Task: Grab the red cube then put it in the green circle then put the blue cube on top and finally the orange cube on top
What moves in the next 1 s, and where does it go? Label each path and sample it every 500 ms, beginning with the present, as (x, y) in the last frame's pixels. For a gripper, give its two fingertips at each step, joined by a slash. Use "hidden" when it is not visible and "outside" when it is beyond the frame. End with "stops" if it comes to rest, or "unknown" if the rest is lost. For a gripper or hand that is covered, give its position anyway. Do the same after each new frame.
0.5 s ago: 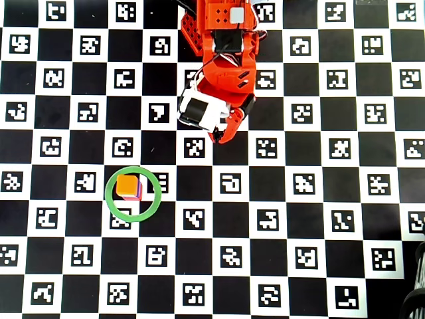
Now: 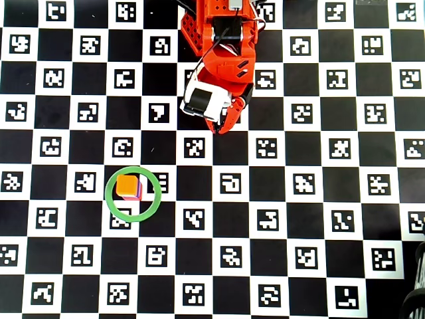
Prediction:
red robot gripper: (214, 134)/(220, 134) (212, 124)/(218, 123) (212, 118)/(219, 118)

